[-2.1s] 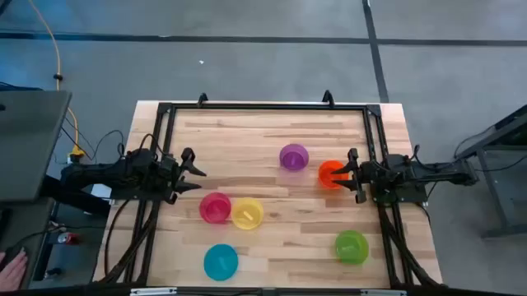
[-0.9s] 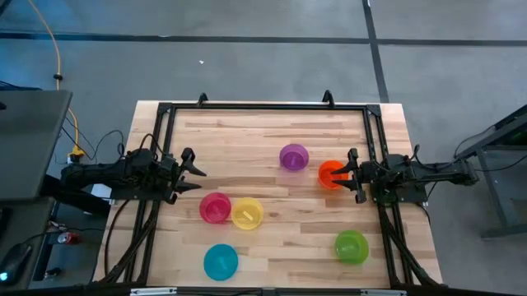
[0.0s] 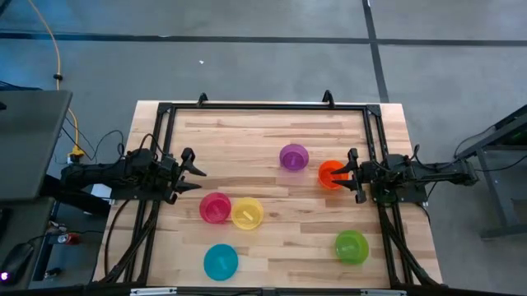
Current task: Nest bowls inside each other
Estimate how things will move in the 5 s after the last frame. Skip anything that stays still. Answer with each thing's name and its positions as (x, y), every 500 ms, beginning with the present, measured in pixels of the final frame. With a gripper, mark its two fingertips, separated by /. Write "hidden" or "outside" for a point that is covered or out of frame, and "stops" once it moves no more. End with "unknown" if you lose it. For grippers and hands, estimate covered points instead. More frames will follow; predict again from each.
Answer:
robot's left gripper: (206, 176)/(201, 187) (205, 176)/(201, 186) (199, 171)/(192, 180) (195, 162)/(189, 171) (196, 159)/(190, 165) (201, 159)/(195, 164) (204, 158)/(201, 163) stops
robot's right gripper: (331, 181)/(330, 174) (331, 181)/(330, 174) (334, 178)/(332, 172) (337, 172)/(334, 167) (339, 164)/(336, 162) (351, 147)/(347, 144) (355, 140)/(354, 138) (357, 169)/(361, 166) (352, 163)/(358, 161) (344, 169)/(349, 168) (343, 168)/(347, 167)

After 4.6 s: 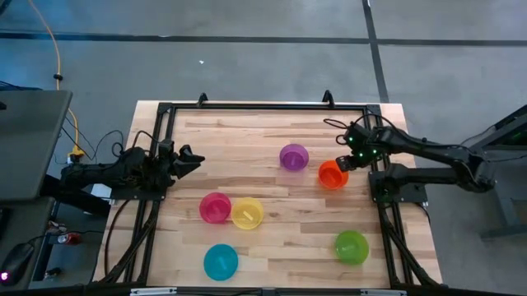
orange bowl: (333, 174) (333, 174) (333, 174) (325, 164) (308, 151) (294, 156) (289, 163) (284, 167) stops
purple bowl: (294, 157) (294, 157) (294, 157) (294, 157) (294, 157) (293, 158) (289, 164) (284, 169) stops
robot's left gripper: (204, 159)/(201, 165) (204, 159)/(201, 164) (205, 159)/(201, 164) (207, 161)/(204, 166) (207, 161)/(204, 166) (207, 164)/(204, 169) (208, 165)/(206, 170) (208, 165)/(206, 171) (209, 171)/(207, 176) (213, 177)/(211, 182) (213, 177)/(211, 182)
robot's right gripper: (345, 169)/(349, 168) (342, 169)/(347, 168) (342, 169)/(343, 169) (336, 161)/(336, 161) (316, 141)/(316, 141) (303, 150)/(303, 150) (294, 158)/(299, 155) (293, 162)/(298, 159) (299, 162)/(304, 158) (336, 197)/(339, 190) (359, 228)/(361, 219)

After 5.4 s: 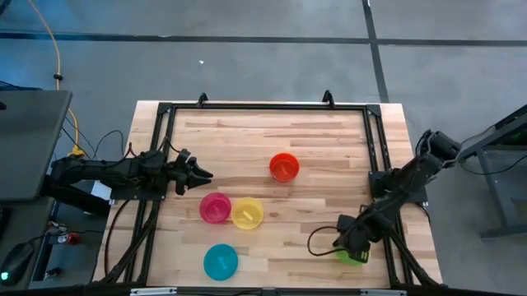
green bowl: (352, 247) (352, 247) (352, 247) (352, 247) (348, 250) (341, 253) (322, 227) (309, 190) (299, 164) (287, 160) (285, 161)
robot's right gripper: (360, 244)/(361, 236) (361, 236)/(364, 230) (359, 236)/(364, 230) (362, 238)/(366, 232) (358, 241)/(360, 238) (352, 243)/(352, 243) (332, 227)/(332, 227) (320, 182)/(320, 182) (314, 159)/(314, 159) (300, 158)/(300, 158) (299, 157)/(299, 157)

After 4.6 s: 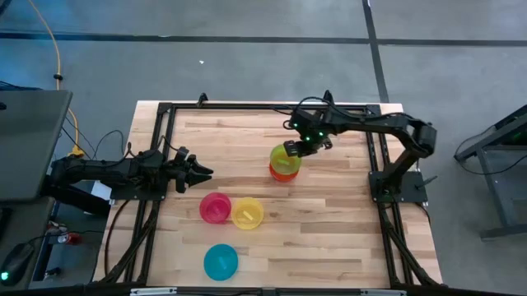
green bowl: (286, 160) (285, 162) (285, 164) (282, 170) (278, 172) stops
robot's left gripper: (213, 173)/(212, 177) (213, 173)/(212, 178) (213, 172)/(212, 177) (213, 171)/(212, 176) (213, 171)/(212, 176) (214, 176)/(213, 181) (204, 194)/(205, 200) (202, 194)/(205, 198) (202, 196)/(206, 201) (203, 197)/(207, 202) (206, 197)/(206, 197)
robot's right gripper: (299, 157)/(299, 157) (300, 157)/(300, 157) (298, 160)/(298, 160) (297, 165)/(297, 165) (288, 166)/(291, 166) (285, 163)/(291, 159) (286, 167)/(290, 160) (289, 151)/(294, 144) (292, 146)/(296, 139) stops

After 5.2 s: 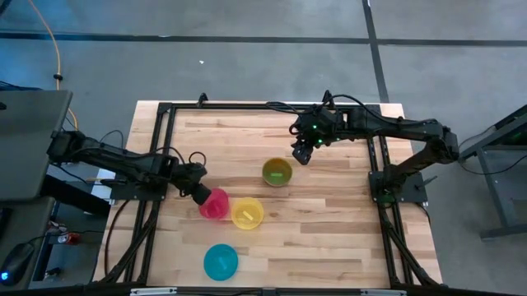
pink bowl: (213, 204) (227, 183) (241, 164) (269, 161) (271, 164) (273, 167) (274, 170) (274, 172) stops
robot's left gripper: (207, 195)/(207, 195) (221, 175)/(221, 175) (234, 157)/(234, 157) (263, 151)/(263, 151) (272, 154)/(272, 154) (269, 156)/(269, 156) (265, 159)/(265, 159) (266, 161)/(269, 165) (258, 159)/(261, 168) (238, 174)/(239, 185) (237, 183)/(239, 194)
robot's right gripper: (293, 146)/(297, 139) (289, 156)/(291, 148) (295, 146)/(296, 136) (319, 145)/(320, 137) (332, 145)/(333, 137) stops

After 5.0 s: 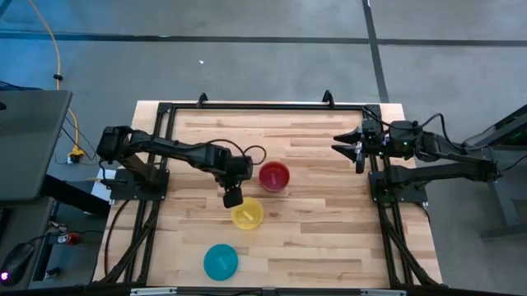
yellow bowl: (247, 213) (247, 213) (247, 213) (248, 211) (250, 207) (260, 190) (272, 164) (273, 171) (274, 176) stops
robot's left gripper: (237, 183)/(239, 194) (240, 191)/(244, 202) (241, 196)/(244, 206) (244, 196)/(245, 197) (245, 193)/(245, 193) (256, 174)/(256, 174) (265, 150)/(265, 150) (268, 163)/(268, 163) (268, 164)/(269, 165) (265, 155)/(270, 162) (239, 166)/(239, 177)

